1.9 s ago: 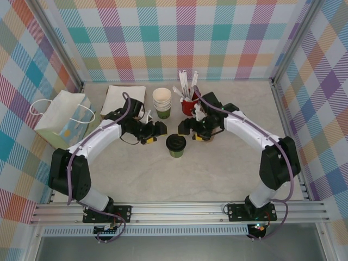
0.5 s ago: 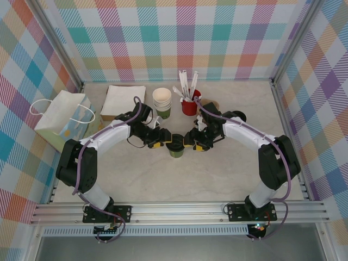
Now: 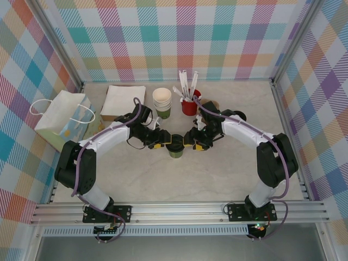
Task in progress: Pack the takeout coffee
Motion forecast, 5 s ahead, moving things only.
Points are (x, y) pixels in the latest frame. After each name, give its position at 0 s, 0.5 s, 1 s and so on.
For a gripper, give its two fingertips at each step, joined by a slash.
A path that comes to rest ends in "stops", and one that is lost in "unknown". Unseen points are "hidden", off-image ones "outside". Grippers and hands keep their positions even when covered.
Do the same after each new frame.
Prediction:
green coffee cup with black lid: (176, 146) (176, 146) (176, 146) (176, 146) (176, 146) (176, 146) (176, 146) (176, 146) (182, 146) (203, 142) (224, 139)
robot's left gripper: (164, 146)/(171, 143) (164, 146)/(171, 143) (162, 144)/(172, 140) (155, 135)/(167, 131) (132, 131)/(147, 125) (128, 133)/(144, 126) (128, 133)/(144, 126) (127, 135)/(143, 127) stops
robot's right gripper: (185, 146)/(193, 149) (185, 147)/(193, 149) (185, 144)/(195, 147) (182, 139)/(200, 140) (170, 145)/(189, 138) (169, 149)/(187, 140) (170, 151)/(187, 141) (169, 152)/(184, 143) (173, 154)/(187, 145) (194, 152)/(211, 146) (218, 143)/(236, 142)

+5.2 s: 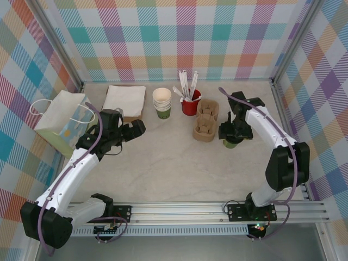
patterned paper bag: (70, 126) (70, 126) (70, 126) (70, 126) (70, 126) (70, 126) (70, 126) (70, 126) (71, 127) (78, 132) (101, 140)
robot's left gripper: (125, 134)/(141, 126) (124, 134)/(141, 126) (124, 135)/(141, 127) (123, 135)/(141, 128) (117, 122)/(136, 118) (92, 102)/(112, 98) (65, 99)/(87, 93) (73, 106)/(90, 101) (80, 106)/(85, 105) (83, 107)/(83, 107) (105, 113)/(105, 113)
robot's right gripper: (223, 138)/(241, 138) (224, 136)/(241, 136) (223, 135)/(242, 135) (228, 133)/(248, 133) (232, 122)/(254, 124) (227, 123)/(246, 125) (224, 125)/(243, 126) (222, 126)/(241, 128) (222, 127)/(241, 129) (222, 128)/(240, 130) (221, 128)/(239, 131)

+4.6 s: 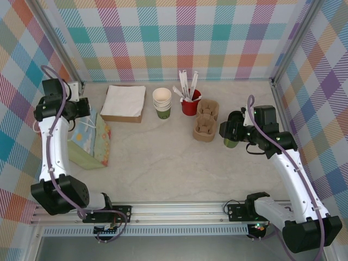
patterned paper bag: (79, 134) (106, 141) (135, 142) (148, 140) (152, 138) stops
robot's left gripper: (86, 107)/(86, 107) (110, 113)/(110, 113) (144, 111)/(144, 111) (162, 111)/(162, 111) (159, 105)/(173, 107) (130, 102)/(152, 105) (103, 110)/(128, 108) stops
robot's right gripper: (222, 128)/(240, 130) (220, 128)/(238, 131) (220, 129)/(238, 132) (219, 130)/(236, 134) (215, 126)/(230, 129) (214, 118)/(226, 114) (206, 115)/(215, 105) (204, 121)/(209, 111) (205, 122)/(208, 115) (205, 120)/(208, 116) (206, 120)/(208, 115)

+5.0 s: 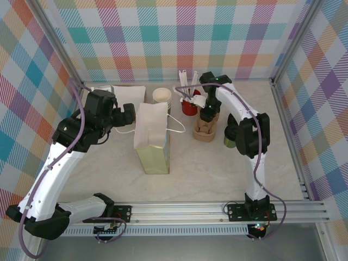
patterned paper bag: (152, 138) (152, 138) (152, 138) (152, 138) (152, 138) (152, 138) (153, 138) (154, 137) (162, 137) (169, 137) (170, 138)
brown pulp cup carrier: (207, 119) (207, 118) (207, 117) (207, 116) (208, 116) (205, 115) (196, 110) (179, 109) (171, 109) (170, 115) (171, 120)
robot's left gripper: (103, 111)/(128, 108) (104, 112)/(129, 109) (105, 112)/(130, 109) (107, 112)/(131, 110) (110, 115)/(133, 112) (119, 129)/(138, 125) (127, 131)/(138, 128) (135, 127)/(135, 127) (145, 123)/(145, 123) (153, 124)/(153, 124) (155, 124)/(155, 124)
robot's right gripper: (206, 120)/(208, 115) (206, 119)/(209, 114) (206, 120)/(209, 115) (208, 116)/(211, 111) (210, 116)/(214, 111) (206, 117)/(210, 112) (195, 110)/(198, 106) (179, 108)/(182, 105) (171, 108)/(173, 106) (170, 116)/(172, 115) (172, 122)/(175, 121)

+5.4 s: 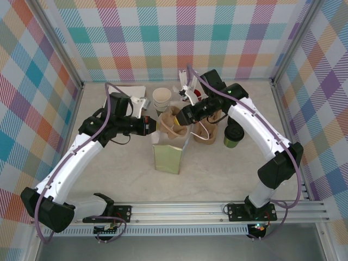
brown pulp cup carrier: (172, 122) (175, 126) (177, 128) (178, 128) (178, 128) (179, 130) (181, 130) (180, 130) stops
robot's left gripper: (158, 126)/(158, 126) (160, 127)/(160, 127) (161, 128)/(161, 128) (161, 127)/(161, 127) (161, 129)/(161, 129) (161, 127)/(161, 127) (159, 121)/(166, 121) (145, 127)/(155, 126) (153, 134)/(161, 132) (158, 134)/(159, 134) (159, 136)/(159, 136)
robot's right gripper: (176, 122)/(179, 121) (178, 124)/(182, 122) (180, 128)/(184, 125) (181, 130)/(185, 126) (182, 127)/(186, 123) (183, 130)/(187, 126) stops

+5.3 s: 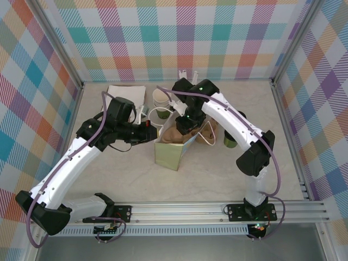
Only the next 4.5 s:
brown pulp cup carrier: (177, 132) (176, 133) (173, 136) (174, 136) (174, 136) (174, 135) (174, 137) (174, 142) stops
robot's left gripper: (159, 136)/(159, 136) (157, 133)/(157, 133) (154, 131)/(154, 131) (153, 131)/(153, 131) (153, 131)/(153, 131) (154, 131)/(154, 131) (153, 131)/(153, 131) stops
robot's right gripper: (183, 132)/(188, 129) (180, 133)/(184, 129) (177, 135)/(180, 130) (177, 137)/(180, 132) (177, 136)/(180, 131) (176, 134)/(179, 128) (176, 135)/(178, 129) (178, 140)/(180, 134) stops

